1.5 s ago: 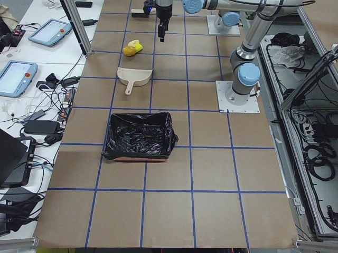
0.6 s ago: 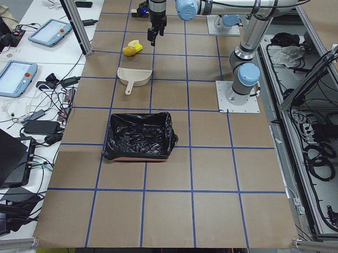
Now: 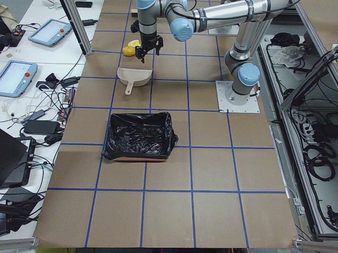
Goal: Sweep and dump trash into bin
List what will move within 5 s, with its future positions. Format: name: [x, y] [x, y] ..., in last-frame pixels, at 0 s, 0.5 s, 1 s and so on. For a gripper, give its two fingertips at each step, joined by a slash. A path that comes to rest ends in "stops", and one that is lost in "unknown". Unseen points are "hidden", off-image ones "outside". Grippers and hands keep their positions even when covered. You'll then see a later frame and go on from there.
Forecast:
robot's left gripper: [144, 62]/[157, 55] [134, 72]/[150, 68] [125, 77]/[141, 76] [121, 83]/[136, 84] [123, 85]/[137, 85] [123, 89]/[138, 89] [124, 90]/[138, 90] [124, 91]/[137, 91] [127, 92]/[133, 91] [127, 91]/[132, 91] [126, 89]/[131, 89]
robot's right gripper: outside outside outside [158, 7]/[159, 1] [159, 10]/[160, 4] [160, 13]/[161, 7] [160, 13]/[160, 8] [159, 13]/[159, 9] stops

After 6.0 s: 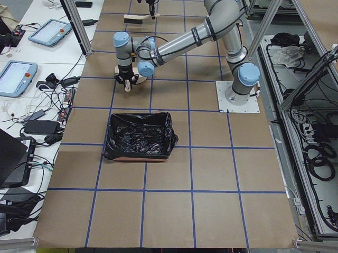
hand brush with black bristles: [138, 18] [138, 26] [138, 34] [138, 39] [138, 46] [138, 53] [139, 60] [141, 65] [142, 67] [141, 56] [139, 46]
robot's right gripper: [154, 20]/[154, 18] [154, 29]/[155, 27] [155, 37]/[155, 35] [155, 43]/[156, 41] [152, 49]/[154, 48] [151, 58]/[152, 56] [153, 64]/[155, 62] [155, 71]/[156, 69] [157, 74]/[158, 72] [155, 66]/[156, 64] [152, 55]/[154, 54]

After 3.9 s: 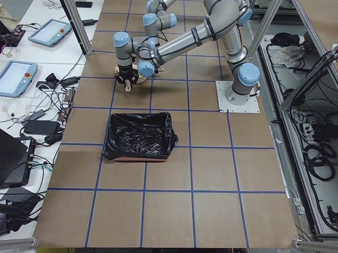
beige dustpan: [132, 75] [132, 75] [132, 74] [131, 77] [129, 84] [128, 91] [130, 101] [137, 115] [144, 129] [145, 134] [143, 135]
hand brush with black bristles: [143, 69] [141, 59] [140, 48] [139, 37] [140, 25] [141, 13] [141, 7] [142, 9] [142, 10] stops
yellow sponge: [133, 74] [133, 73] [134, 73] [134, 76] [135, 83] [136, 90] [139, 101] [143, 116] [147, 130] [148, 134] [146, 133]
orange-yellow toy potato: hidden hidden hidden hidden hidden hidden [121, 101] [129, 113] [136, 126] [141, 129] [144, 127]
curved bread piece: hidden hidden hidden hidden hidden hidden [121, 95] [131, 108] [141, 121] [148, 126] [152, 128]
robot's left gripper: [127, 88]/[132, 88] [127, 88]/[132, 88] [127, 88]/[132, 88] [125, 85]/[130, 86] [122, 89]/[127, 89] [121, 101]/[127, 100] [131, 130]/[138, 130] [132, 143]/[140, 144] [126, 149]/[133, 152] [117, 146]/[124, 150] [115, 145]/[121, 149]
robot's right gripper: [157, 74]/[158, 72] [156, 68]/[157, 66] [152, 59]/[154, 58] [152, 37]/[153, 35] [152, 16]/[153, 14] [156, 8]/[156, 7] [157, 8]/[157, 6] [157, 11]/[157, 9] stops

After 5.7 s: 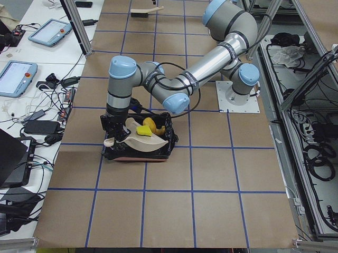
beige dustpan: [139, 136] [136, 138] [133, 139] [132, 139] [131, 138] [131, 136] [134, 133] [137, 130] [138, 128] [140, 127] [141, 126]
yellow sponge: [144, 131] [141, 133] [139, 135] [138, 135] [136, 135] [137, 135] [140, 131] hidden hidden [150, 128] [151, 131]
orange-yellow toy potato: [149, 125] [152, 139] [154, 149] stops
robot's left gripper: [110, 141]/[116, 146] [107, 140]/[113, 144] [102, 139]/[107, 143] [101, 132]/[107, 136] [101, 130]/[106, 134] [101, 125]/[106, 129] [106, 121]/[111, 124] [107, 114]/[112, 117] [110, 113]/[115, 115] [112, 111]/[118, 113] [116, 108]/[122, 110]
robot's right gripper: [155, 5]/outside outside outside outside stops

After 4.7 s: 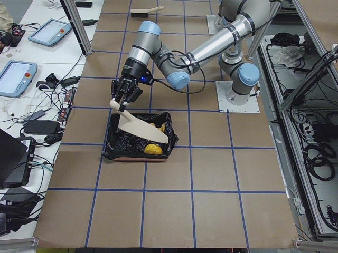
beige dustpan: [140, 126] [142, 125] [144, 124] [144, 118] [142, 106] [139, 86] [135, 59] [134, 62] [133, 68] [132, 75] [132, 76]
yellow sponge: [150, 128] [152, 133] [154, 138] [155, 141] stops
robot's left gripper: [114, 110]/[120, 112] [118, 107]/[124, 109] [121, 106]/[127, 108] [118, 107]/[123, 109] [113, 100]/[117, 104] [118, 92]/[123, 95] [122, 71]/[128, 73] [127, 73]/[133, 74] [126, 84]/[131, 84] [125, 89]/[130, 89] [124, 90]/[129, 90]

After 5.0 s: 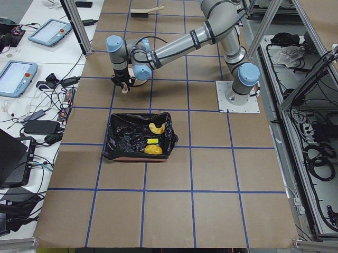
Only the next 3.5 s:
robot's left gripper: [124, 90]/[129, 90] [123, 90]/[128, 91] [122, 89]/[129, 89] [119, 77]/[131, 78] [126, 56]/[138, 55] [140, 48]/[152, 41] [152, 44]/[158, 34] [158, 40]/[161, 30]

